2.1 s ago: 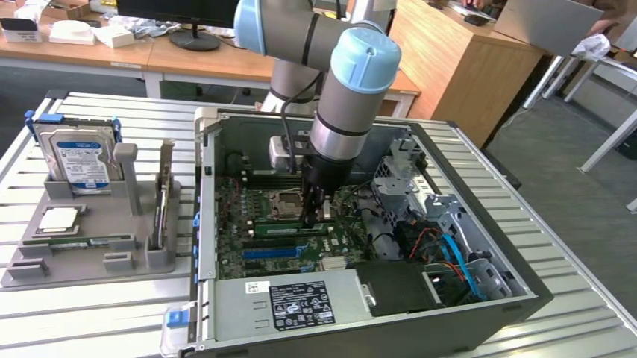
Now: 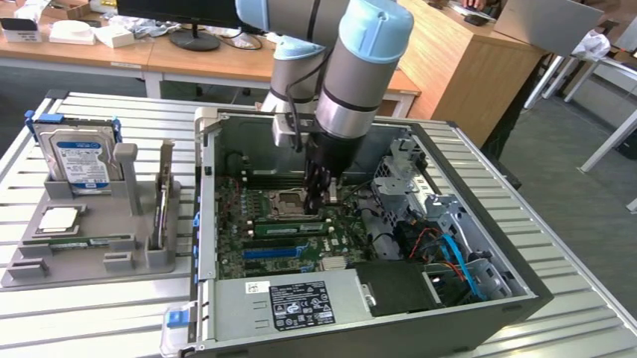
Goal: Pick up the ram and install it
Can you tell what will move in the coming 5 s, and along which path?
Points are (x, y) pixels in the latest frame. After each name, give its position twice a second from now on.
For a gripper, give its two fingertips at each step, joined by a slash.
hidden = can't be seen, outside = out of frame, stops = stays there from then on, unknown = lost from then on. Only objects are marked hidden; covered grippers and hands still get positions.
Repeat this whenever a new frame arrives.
black robot gripper: (312, 214)/(311, 210) (313, 209)/(312, 205) (315, 204)/(314, 200) (316, 200)/(315, 196) (317, 194)/(316, 190) (319, 190)/(318, 186) (320, 185)/(319, 181) (320, 182)/(320, 178) stops

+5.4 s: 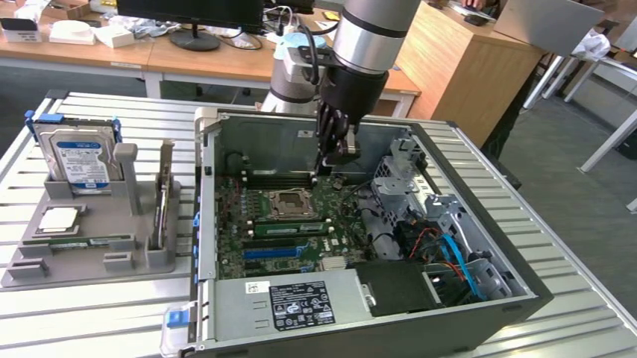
black robot gripper: (323, 175)/(322, 171) (323, 175)/(322, 171) (323, 175)/(322, 171) (323, 175)/(322, 171) (323, 175)/(322, 171) (324, 175)/(323, 171) (328, 173)/(327, 169) (332, 173)/(331, 169) (337, 173)/(336, 169) (342, 173)/(341, 169) (345, 173)/(344, 169)

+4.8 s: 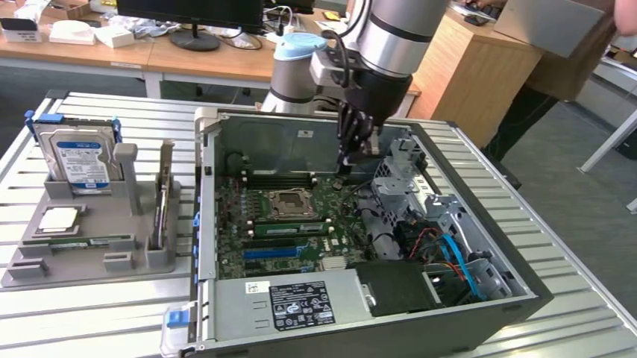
black robot gripper: (344, 173)/(343, 169) (347, 174)/(346, 170) (347, 174)/(346, 170) (347, 175)/(346, 171) (347, 176)/(346, 172) (346, 179)/(345, 175) (346, 181)/(344, 177) (344, 182)/(343, 178) stops

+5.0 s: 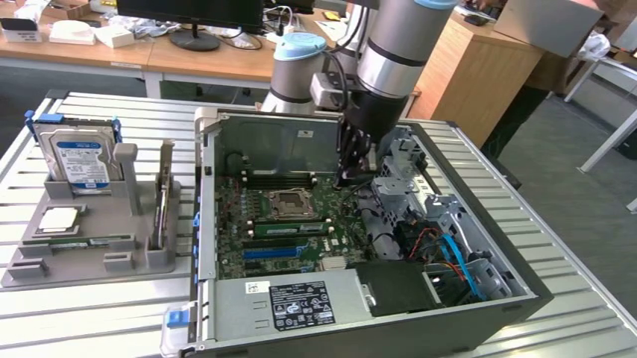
black robot gripper: (343, 187)/(342, 183) (343, 188)/(342, 184) (342, 190)/(341, 186) (342, 192)/(341, 188) (341, 194)/(340, 190) (340, 196)/(339, 192) (339, 198)/(338, 194) (338, 201)/(337, 197) (337, 203)/(336, 199) stops

